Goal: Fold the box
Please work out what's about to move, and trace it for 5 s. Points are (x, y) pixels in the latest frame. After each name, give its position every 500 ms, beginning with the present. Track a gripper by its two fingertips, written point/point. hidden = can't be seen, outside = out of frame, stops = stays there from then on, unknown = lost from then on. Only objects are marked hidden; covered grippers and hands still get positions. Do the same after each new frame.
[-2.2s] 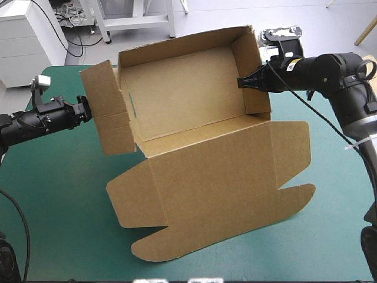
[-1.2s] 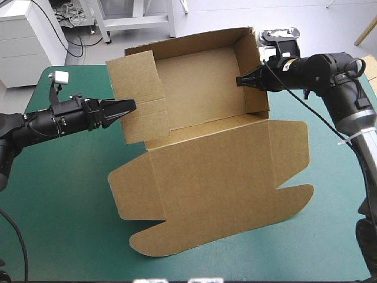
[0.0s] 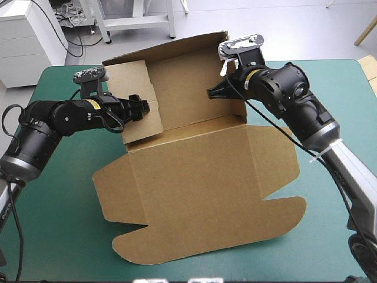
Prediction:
brown cardboard box: (194, 148) (193, 148) (198, 160) (202, 184) (202, 190) (201, 189) (197, 188) (192, 187) stops
left gripper: (136, 98)/(145, 108) (127, 102)/(132, 106) (132, 111)/(136, 112) (148, 127)/(152, 127) (150, 135)/(154, 135) (149, 134)/(153, 135) (145, 132)/(161, 134) (141, 125)/(173, 129) (129, 87)/(158, 92) (102, 79)/(121, 96) (80, 127)/(91, 156)
right gripper: (229, 89)/(234, 88) (230, 91)/(235, 91) (239, 101)/(244, 101) (246, 121)/(250, 121) (244, 130)/(249, 130) (245, 131)/(249, 131) (238, 134)/(254, 132) (228, 134)/(261, 130) (234, 104)/(267, 100) (242, 107)/(274, 104) (238, 130)/(272, 130)

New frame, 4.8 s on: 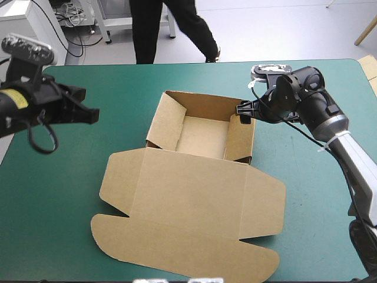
brown cardboard box: (192, 187) (192, 187) (192, 187) (198, 194) (267, 140) (322, 152) (331, 165) stops
left gripper: (83, 91)/(97, 117) (76, 175)/(83, 209) (74, 205)/(79, 245) (74, 205)/(79, 245) (74, 205)/(79, 245) (74, 205)/(79, 245) (74, 205)/(79, 245) (74, 205)/(79, 245) (76, 206)/(80, 246) (79, 202)/(82, 244) (71, 213)/(74, 218)
right gripper: (244, 123)/(277, 121) (229, 139)/(264, 143) (227, 141)/(261, 145) (245, 143)/(250, 144) (319, 94)/(323, 95) (376, 111)/(376, 114) (376, 126)/(376, 137) outside outside (331, 105)/(315, 134) (326, 172)/(308, 214)

